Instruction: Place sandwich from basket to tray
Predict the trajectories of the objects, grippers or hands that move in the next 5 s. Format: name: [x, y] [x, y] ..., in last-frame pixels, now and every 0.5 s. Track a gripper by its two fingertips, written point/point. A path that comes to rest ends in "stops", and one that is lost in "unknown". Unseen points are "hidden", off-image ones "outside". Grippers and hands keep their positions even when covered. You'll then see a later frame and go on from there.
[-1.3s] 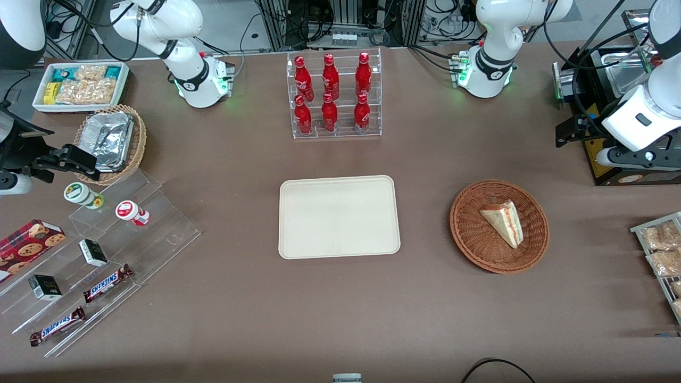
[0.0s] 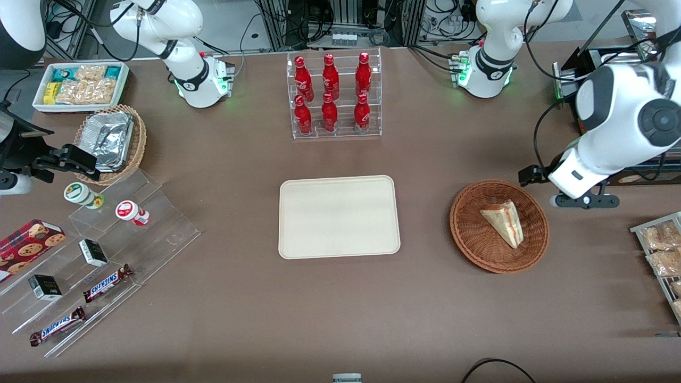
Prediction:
wrapped triangular sandwich: [504, 221] [504, 221] [504, 221] [504, 221] [504, 221] [506, 221] [486, 219] [438, 221] [380, 224] [366, 222] [353, 219]
gripper: [523, 184]/[558, 184] [512, 202]/[544, 196] [499, 213]/[524, 199] [496, 217]/[520, 202] [494, 220]/[516, 206] [500, 214]/[508, 208] [493, 208]/[498, 206] [438, 206]/[442, 205] [380, 209]/[384, 208] [344, 208]/[348, 208] [340, 207]/[344, 206]

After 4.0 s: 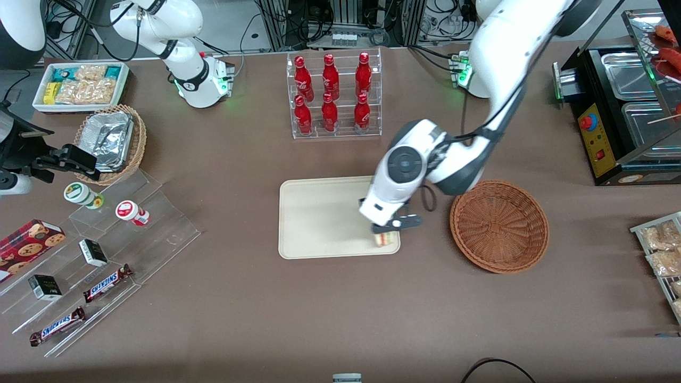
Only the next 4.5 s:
wrapped triangular sandwich: [379, 224] [366, 222] [353, 219] [342, 217] stops
gripper: [379, 209]/[383, 208] [343, 208]/[348, 207] [339, 207]/[344, 206] [330, 206]/[347, 202] [326, 202]/[355, 195] [355, 204]/[387, 198] [416, 212]/[451, 210] [487, 197]/[525, 199] [529, 170]/[569, 174] [561, 142]/[604, 144]

